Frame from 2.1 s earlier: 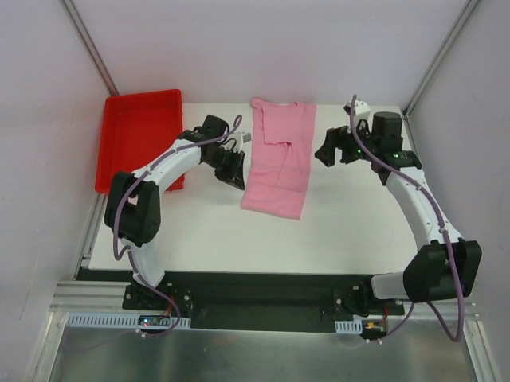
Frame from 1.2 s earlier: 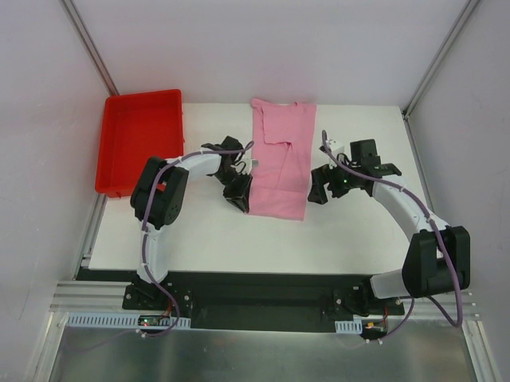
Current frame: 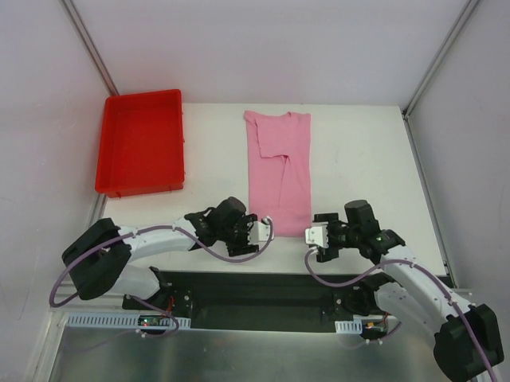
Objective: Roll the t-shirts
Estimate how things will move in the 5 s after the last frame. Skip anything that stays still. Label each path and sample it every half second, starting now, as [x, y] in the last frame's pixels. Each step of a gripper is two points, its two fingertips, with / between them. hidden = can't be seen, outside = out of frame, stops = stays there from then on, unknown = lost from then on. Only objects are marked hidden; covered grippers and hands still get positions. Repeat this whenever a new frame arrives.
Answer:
robot's left gripper: [248, 232]/[249, 250] [260, 227]/[260, 237] [259, 232]/[258, 238] [261, 236]/[260, 237] [260, 236]/[260, 237] [258, 229]/[258, 230] [257, 204]/[258, 205] [244, 191]/[250, 199] [258, 214]/[257, 230] [262, 220]/[261, 226] [262, 215]/[263, 216]
robot's right gripper: [314, 248]/[312, 223] [309, 250]/[304, 228] [305, 242]/[301, 227] [306, 235]/[305, 233] [312, 238]/[312, 237] [310, 225]/[310, 224] [307, 204]/[307, 203] [314, 205]/[322, 190] [312, 198]/[327, 181] [317, 202]/[333, 182] [307, 236]/[309, 208]

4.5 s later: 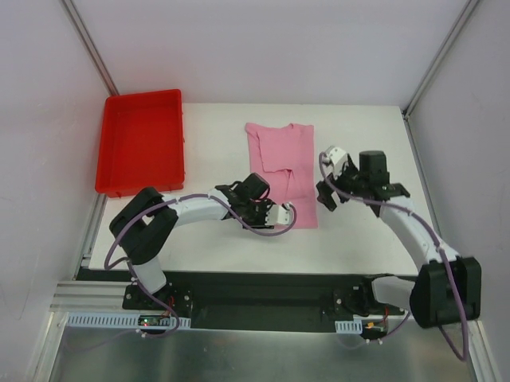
robot's left gripper: [262, 220]/[261, 228] [263, 216]/[263, 217] [264, 221]/[264, 222] [259, 213]/[260, 217] [251, 204]/[255, 223] [256, 208]/[258, 229] [263, 208]/[264, 224] [254, 203]/[256, 224] [242, 205]/[245, 226] [241, 205]/[242, 225] [257, 199]/[257, 214]
robot's right gripper: [316, 199]/[333, 180] [307, 235]/[310, 207] [301, 232]/[302, 205] [295, 215]/[295, 210] [295, 215]/[295, 213] [296, 214]/[296, 212] [299, 213]/[299, 211] [295, 214]/[295, 211] stops

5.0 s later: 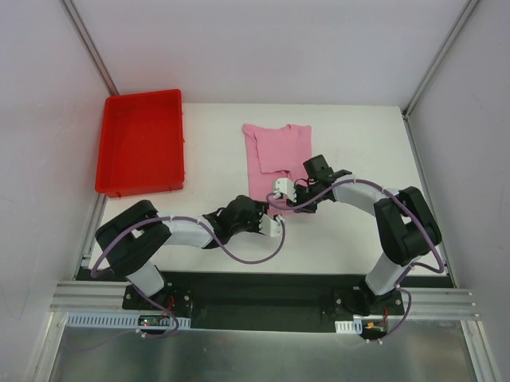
pink t-shirt: [279, 171] [281, 173] [282, 189] [283, 195] [282, 194] [281, 191] stops
robot's left gripper: [257, 200]/[257, 214] [257, 211]/[257, 212] [262, 226]/[261, 228] [261, 230]/[260, 231] [234, 216]/[237, 222] [259, 225]/[256, 243] [266, 214]/[263, 230] [267, 221]/[267, 223] [271, 223]/[271, 225] stops
robot's right gripper: [295, 212]/[295, 209] [294, 211]/[294, 209] [304, 230]/[304, 229] [303, 232]/[303, 231] [300, 228]/[301, 228] [298, 225]/[299, 225] [295, 221]/[295, 221] [293, 212]/[299, 216] [319, 215]/[328, 187] [305, 240]/[304, 212] [300, 235]/[298, 210]

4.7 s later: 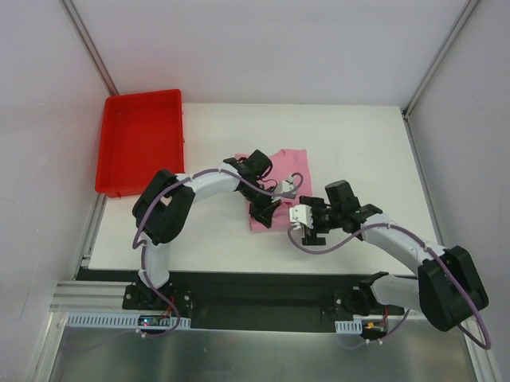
pink t-shirt: [278, 190] [278, 189] [277, 177] [275, 173] [276, 180] [276, 183] [278, 178] [282, 177] [286, 175] stops
robot's left gripper: [271, 225]/[271, 226] [270, 222]/[270, 223] [246, 188]/[251, 197] [243, 200]/[247, 214] [249, 198]/[249, 213] [253, 208]/[252, 224] [256, 209]/[253, 222] [257, 189]/[254, 202] [263, 187]/[259, 197] [262, 203]/[257, 214] [262, 207]/[259, 219]
robot's right gripper: [302, 239]/[300, 211] [300, 229]/[298, 218] [296, 199]/[295, 196] [297, 197]/[297, 196] [296, 208]/[296, 207] [291, 207]/[291, 206] [290, 203]/[290, 203] [290, 203]/[290, 202] [290, 202]/[291, 201] [316, 186]/[321, 182] [316, 208]/[323, 190]

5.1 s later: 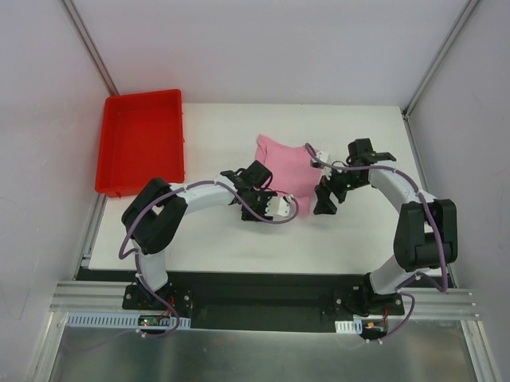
pink t-shirt: [287, 177] [287, 178] [287, 176] [286, 177] [284, 181] [283, 183] [283, 183] [287, 180] [282, 189] stops
robot's left gripper: [260, 208]/[258, 221] [256, 210]/[255, 222] [254, 211]/[254, 222] [250, 214]/[251, 225] [232, 180]/[241, 208] [240, 194]/[237, 219] [255, 204]/[250, 220] [256, 207]/[256, 209] [265, 216]/[266, 218] [263, 217]/[263, 218] [243, 181]/[248, 192]
robot's right gripper: [314, 212]/[320, 194] [304, 212]/[310, 187] [292, 214]/[297, 189] [291, 213]/[294, 188] [312, 171]/[331, 152] [309, 183]/[328, 166] [315, 192]/[334, 175] [308, 219]/[319, 195] [301, 234]/[305, 207] [296, 236]/[296, 214] [296, 216]/[296, 213]

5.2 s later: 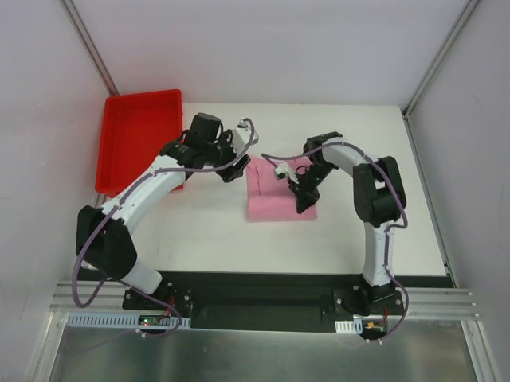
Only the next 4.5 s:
robot's left gripper: [234, 160]/[243, 175] [254, 204]/[253, 223] [266, 203]/[262, 220] [267, 204]/[265, 210] [268, 203]/[267, 205] [269, 207]/[269, 208] [270, 209]/[270, 211] [266, 204]/[266, 209] [256, 184]/[259, 191] [254, 177]/[258, 185]
robot's right gripper: [298, 213]/[298, 211] [295, 215]/[295, 214] [295, 215]/[296, 215] [295, 215]/[296, 214] [317, 197]/[322, 186] [307, 227]/[309, 200] [298, 223]/[296, 197] [294, 207]/[293, 202] [298, 206]/[297, 202] [305, 204]/[305, 202]

